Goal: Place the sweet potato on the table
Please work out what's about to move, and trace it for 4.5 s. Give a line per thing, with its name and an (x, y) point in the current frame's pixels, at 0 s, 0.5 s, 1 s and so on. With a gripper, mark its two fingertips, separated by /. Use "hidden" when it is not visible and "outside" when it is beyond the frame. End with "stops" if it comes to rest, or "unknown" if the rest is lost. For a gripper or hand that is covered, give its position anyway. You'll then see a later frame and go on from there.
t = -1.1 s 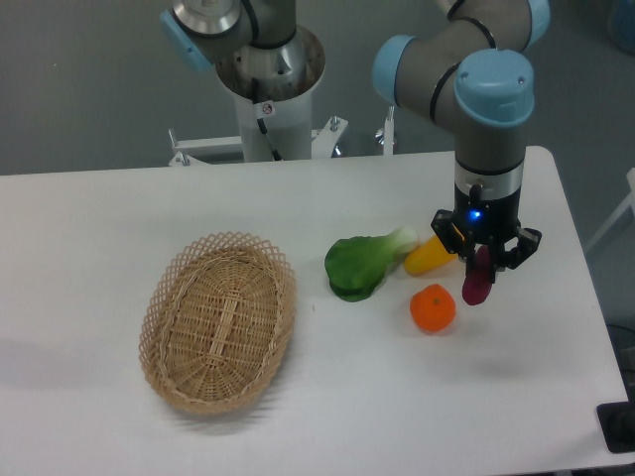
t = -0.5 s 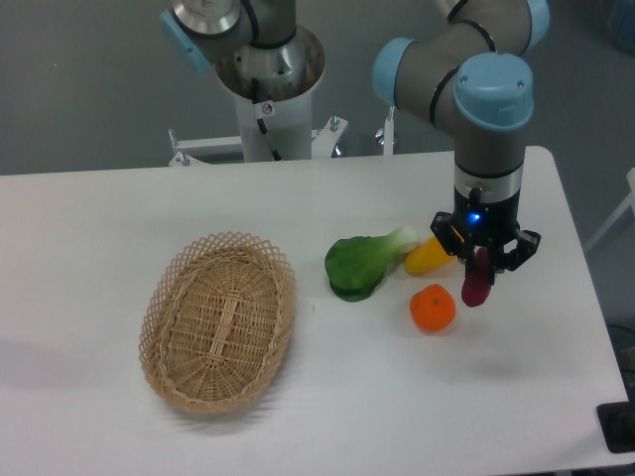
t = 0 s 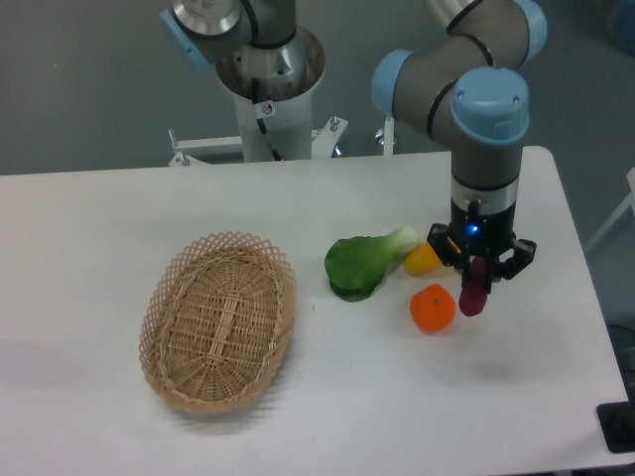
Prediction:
purple sweet potato: (474, 287) (454, 322) (403, 369) (367, 378) (365, 377) stops
gripper: (491, 284)/(470, 279) (467, 322)/(446, 319) (414, 368)/(394, 366) (381, 378)/(362, 375) (370, 378)/(351, 373) (370, 379)/(348, 373) (398, 392)/(342, 383) (457, 385)/(394, 377) (534, 312)/(467, 298) (549, 263)/(485, 239)

